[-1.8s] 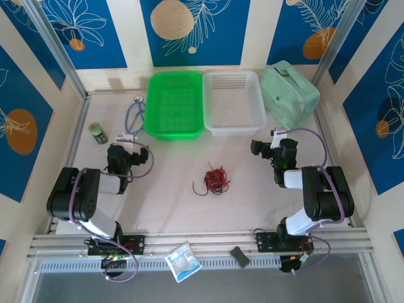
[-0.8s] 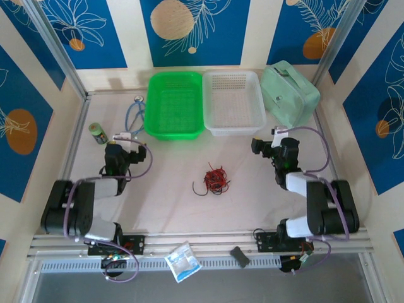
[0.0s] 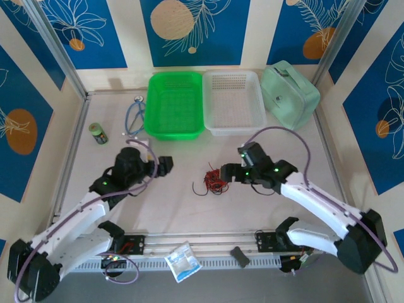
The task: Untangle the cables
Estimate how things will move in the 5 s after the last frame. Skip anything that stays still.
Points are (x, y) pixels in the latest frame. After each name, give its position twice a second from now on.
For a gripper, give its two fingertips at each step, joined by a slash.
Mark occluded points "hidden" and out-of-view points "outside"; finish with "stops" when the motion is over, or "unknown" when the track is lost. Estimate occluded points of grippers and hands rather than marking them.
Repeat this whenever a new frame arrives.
red cable: (216, 179) (214, 179) (212, 179) (211, 179) (209, 178) (206, 179) (204, 181) (201, 181) (200, 181) (205, 182) (214, 185)
black cable: (214, 183) (212, 182) (210, 182) (208, 181) (205, 180) (201, 180) (199, 181) (196, 180) (195, 179) (200, 180) (207, 183)
robot's left gripper: (150, 157)/(169, 157) (175, 176)/(194, 179) (183, 173)/(201, 176) (195, 174)/(210, 177) (202, 176)/(203, 177) (197, 177)/(198, 177) (197, 180)/(197, 180) (192, 181)/(193, 181) (178, 171)/(192, 179) (178, 171)/(194, 177) (203, 176)/(213, 182)
robot's right gripper: (226, 173)/(246, 173) (216, 177)/(230, 178) (214, 181)/(214, 181) (214, 182)/(214, 182) (218, 181)/(218, 181) (218, 174)/(234, 180) (210, 172)/(223, 180) (211, 178)/(211, 178) (210, 172)/(211, 172) (215, 176)/(216, 176) (227, 178)/(228, 178)

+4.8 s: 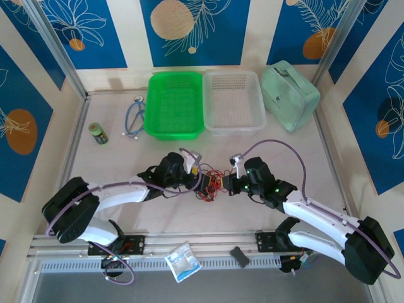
red cable: (211, 184) (217, 185) (210, 175) (198, 175) (190, 177) (182, 179) (193, 176) (201, 173) (201, 174) (202, 176) (203, 178)
black cable: (206, 183) (210, 184) (199, 170) (188, 174) (180, 177) (176, 179) (187, 179) (195, 179) stops
robot's left gripper: (197, 171)/(209, 177) (211, 181)/(212, 181) (195, 162)/(196, 162) (184, 173)/(185, 174) (175, 177)/(176, 177) (167, 183)/(168, 183) (163, 183)/(179, 186) (177, 182)/(193, 187) (192, 183)/(197, 184) (177, 177)/(183, 177) (168, 179)/(180, 179)
robot's right gripper: (223, 179)/(223, 178) (231, 179)/(231, 179) (236, 182)/(238, 183) (216, 175)/(232, 184) (190, 173)/(204, 182) (183, 177)/(191, 182) (201, 176)/(202, 176) (208, 176)/(209, 176) (209, 173)/(210, 173) (216, 179)/(216, 180) (219, 183)/(223, 185)

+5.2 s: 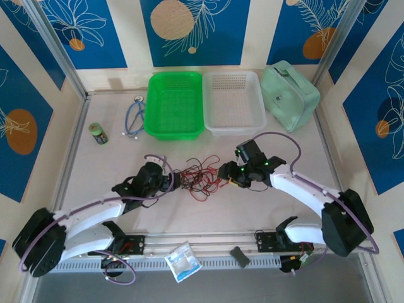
red cable: (204, 179) (204, 179) (204, 179) (203, 179) (208, 179) (212, 180) stops
robot's left gripper: (161, 174)/(177, 175) (169, 169)/(186, 171) (173, 176)/(191, 177) (167, 179)/(173, 179) (160, 181)/(165, 181) (162, 162)/(174, 163) (167, 172)/(183, 172) (174, 176)/(182, 176) (179, 176)/(180, 176) (178, 174)/(180, 174) (173, 176)/(174, 176)
robot's right gripper: (221, 176)/(231, 180) (213, 174)/(232, 179) (206, 178)/(224, 182) (219, 180)/(220, 181) (233, 181)/(234, 181) (230, 173)/(241, 176) (202, 173)/(215, 176) (195, 180)/(207, 187) (201, 183)/(202, 183) (215, 176)/(216, 177) (219, 183)/(225, 184)

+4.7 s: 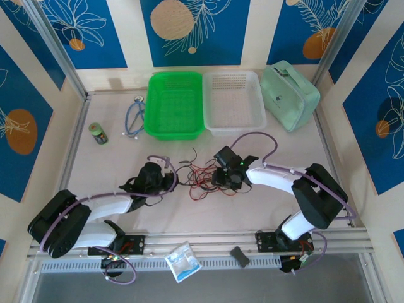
black cable: (201, 176) (202, 178) (203, 180) (203, 182) (203, 182) (206, 183) (204, 183) stops
robot's left gripper: (175, 176)/(177, 176) (171, 174)/(172, 174) (156, 163)/(173, 164) (184, 173)/(199, 178) (196, 181)/(209, 186) (199, 180)/(199, 180) (182, 177)/(184, 177) (187, 176)/(190, 177) (186, 177)/(189, 178) (181, 179)/(181, 179) (182, 176)/(183, 176)
robot's right gripper: (217, 181)/(227, 183) (223, 183)/(223, 183) (224, 182)/(224, 183) (224, 183)/(224, 183) (223, 183)/(224, 183) (227, 185)/(232, 186) (237, 187)/(242, 189) (217, 177)/(228, 179) (206, 181)/(216, 184) (213, 185)/(214, 185) (224, 182)/(225, 182)

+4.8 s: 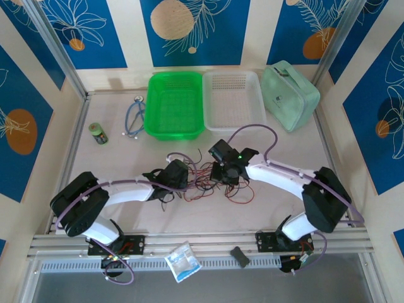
robot's left gripper: (181, 178)/(181, 178) (180, 176)/(181, 176) (179, 176)/(180, 176) (185, 165)/(195, 168) (194, 183)/(204, 187) (193, 185)/(202, 188) (193, 184)/(202, 187) (194, 184)/(197, 185) stops
robot's right gripper: (219, 179)/(219, 179) (229, 190)/(234, 192) (231, 193)/(237, 195) (223, 183)/(231, 185) (221, 186)/(228, 187) (225, 189)/(230, 191) (223, 194)/(228, 195) (224, 198)/(229, 199) (238, 200)/(241, 201) (226, 192)/(233, 193) (219, 196)/(225, 197)

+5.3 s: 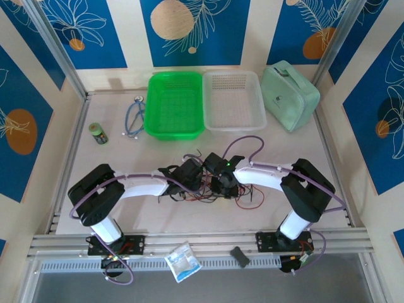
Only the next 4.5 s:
red cable: (220, 183) (218, 182) (221, 180) (223, 178) (223, 178) (223, 178) (221, 174) (219, 174) stops
black cable: (201, 185) (199, 183) (200, 180) (202, 177) (202, 177) (202, 177) (201, 175) (203, 176) (205, 177) (206, 178)
robot's left gripper: (194, 183)/(194, 183) (188, 182)/(188, 182) (194, 176)/(194, 176) (189, 173)/(195, 173) (186, 151)/(200, 153) (162, 170)/(177, 171) (174, 176)/(181, 176) (180, 185)/(187, 186) (176, 163)/(190, 165) (180, 156)/(191, 157)
robot's right gripper: (219, 195)/(223, 196) (225, 192)/(226, 193) (245, 189)/(246, 189) (243, 179)/(247, 182) (248, 173)/(257, 177) (256, 181)/(269, 187) (249, 171)/(249, 171) (244, 170)/(244, 171) (246, 171)/(253, 172) (247, 171)/(254, 173)

